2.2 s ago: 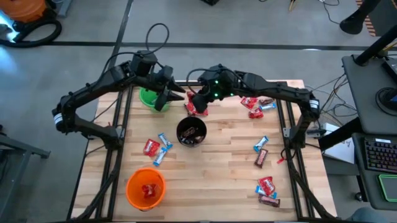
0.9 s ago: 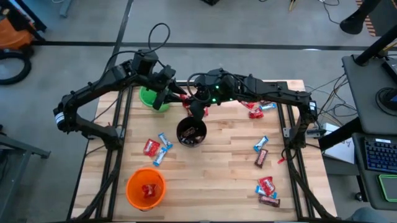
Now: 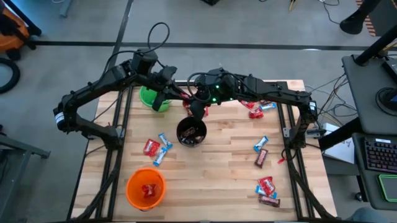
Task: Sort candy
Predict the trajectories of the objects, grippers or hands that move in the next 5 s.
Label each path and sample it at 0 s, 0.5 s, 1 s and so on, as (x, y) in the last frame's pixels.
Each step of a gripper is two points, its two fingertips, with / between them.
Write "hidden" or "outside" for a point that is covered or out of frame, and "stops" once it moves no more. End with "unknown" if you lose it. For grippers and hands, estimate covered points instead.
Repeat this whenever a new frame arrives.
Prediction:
red candy packet: (185, 100) (186, 100) (180, 104) (174, 108) (167, 114) (156, 126) (148, 142) (142, 159) (139, 172) (139, 176) (140, 178)
robot's left gripper: (186, 97)/(186, 98) (186, 97)/(186, 98) (186, 97)/(186, 97) (180, 101)/(180, 101) (168, 109)/(168, 109) (156, 123)/(156, 123) (147, 139)/(147, 139) (143, 158)/(143, 158) (140, 171)/(140, 171) (143, 174)/(143, 174) (143, 173)/(142, 175)
robot's right gripper: (185, 102)/(185, 102) (185, 102)/(185, 101) (183, 104)/(186, 98) (188, 95)/(193, 88) (203, 89)/(209, 81) (211, 82)/(218, 75) (211, 81)/(218, 75) (212, 83)/(219, 77) stops

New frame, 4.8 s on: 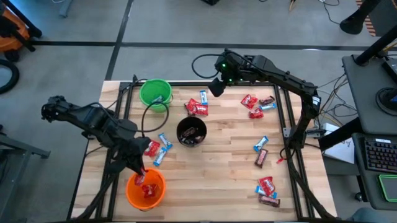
red candy packet: (140, 177) (140, 179) (138, 181) (135, 184) (141, 187) (151, 190) stops
robot's left gripper: (143, 173)/(142, 174) (143, 173)/(142, 175) (140, 178)/(139, 180) (136, 180)/(134, 183) (138, 180)/(134, 184) (141, 179)/(138, 182) (152, 163)/(152, 163) (162, 132)/(162, 132) (163, 120)/(163, 120) (164, 115)/(164, 115) (164, 114)/(164, 114)
robot's right gripper: (214, 84)/(221, 78) (214, 84)/(221, 78) (216, 80)/(223, 75) (216, 80)/(223, 75) (216, 80)/(223, 75) (221, 84)/(229, 79) (227, 88)/(234, 83) (234, 97)/(242, 92) (240, 108)/(248, 105) (247, 122)/(256, 120) (248, 127)/(257, 127)

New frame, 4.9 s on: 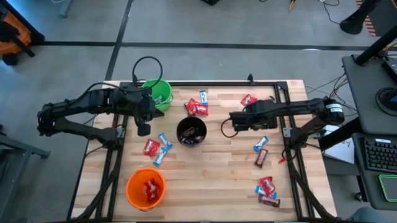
blue and white candy bar: (261, 144) (261, 144) (261, 144) (261, 144) (261, 144) (260, 143) (256, 142) (247, 140) (232, 129) (217, 118) (204, 121)
robot's left gripper: (164, 115)/(164, 115) (160, 111)/(160, 111) (159, 111)/(159, 111) (158, 111)/(158, 111) (158, 111)/(158, 111) (158, 111)/(158, 111) (158, 111)/(158, 111) (158, 111)/(158, 111) (161, 108)/(161, 110) (165, 105)/(166, 108) (174, 108)/(174, 113)
robot's right gripper: (248, 126)/(257, 126) (255, 137)/(264, 139) (257, 140)/(265, 143) (258, 142)/(266, 146) (257, 142)/(265, 146) (258, 142)/(262, 144) (258, 143)/(258, 143) (244, 138)/(244, 139) (227, 130)/(227, 130) (217, 120)/(217, 120) (203, 124)/(203, 124)

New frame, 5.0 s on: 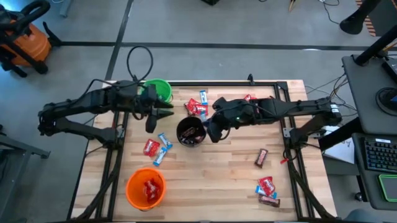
blue and white candy bar: (204, 121) (189, 124) (182, 128) (180, 128) (180, 129) (180, 131) (179, 130) (177, 121) (172, 112) (166, 103) (160, 94)
robot's left gripper: (174, 108)/(174, 113) (180, 115)/(179, 123) (180, 119)/(177, 127) (180, 120)/(177, 128) (182, 125)/(180, 129) (180, 129)/(180, 129) (179, 130)/(179, 130) (177, 121)/(177, 121) (172, 106)/(172, 106) (160, 87)/(160, 87) (152, 82)/(152, 82)
robot's right gripper: (203, 124)/(203, 124) (188, 127)/(188, 127) (182, 129)/(182, 129) (179, 130)/(179, 129) (179, 130)/(179, 130) (179, 130)/(179, 129) (177, 132)/(180, 125) (181, 127)/(185, 115) (205, 115)/(212, 104) (209, 114)/(215, 103) (215, 108)/(222, 99)

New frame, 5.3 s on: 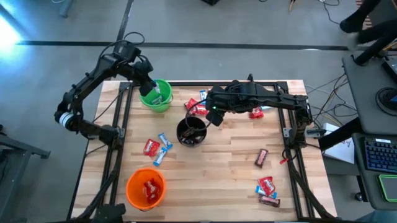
blue and white candy bar: (156, 89) (159, 98) stops
robot's left gripper: (155, 85)/(155, 85) (151, 83)/(153, 87) (155, 87)/(156, 90) (159, 93)/(159, 93) (162, 91)/(162, 91) (166, 87)/(166, 87) stops
robot's right gripper: (215, 107)/(222, 98) (215, 106)/(222, 97) (218, 103)/(227, 94) (218, 97)/(227, 91) (211, 82)/(220, 79) (206, 87)/(214, 84) (202, 93)/(210, 90) (200, 96)/(209, 93) (199, 100)/(208, 97) (200, 100)/(207, 98) (204, 98)/(204, 98)

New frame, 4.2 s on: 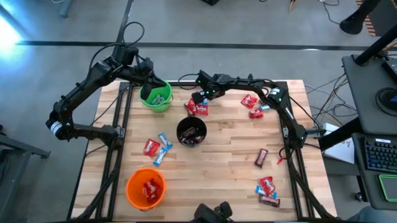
blue and white candy bar: (203, 97) (204, 97) (204, 97) (204, 93) (204, 86) (202, 77) (190, 83) (187, 81) (182, 82) (180, 87) (179, 86)
robot's left gripper: (166, 85)/(166, 85) (166, 86)/(166, 86) (166, 86)/(166, 86) (166, 86)/(166, 86) (166, 86)/(166, 86) (168, 82)/(168, 82) (171, 82)/(171, 82) (173, 80)/(173, 82) (174, 80)/(173, 84) (179, 79)/(178, 83) (179, 80)/(178, 84)
robot's right gripper: (199, 101)/(208, 98) (202, 99)/(206, 98) (205, 98)/(205, 98) (207, 97)/(207, 97) (205, 86)/(205, 86) (204, 80)/(204, 79) (193, 85)/(193, 85) (189, 84)/(189, 84) (184, 82)/(184, 82) (181, 88)/(181, 88) (180, 86)/(180, 86)

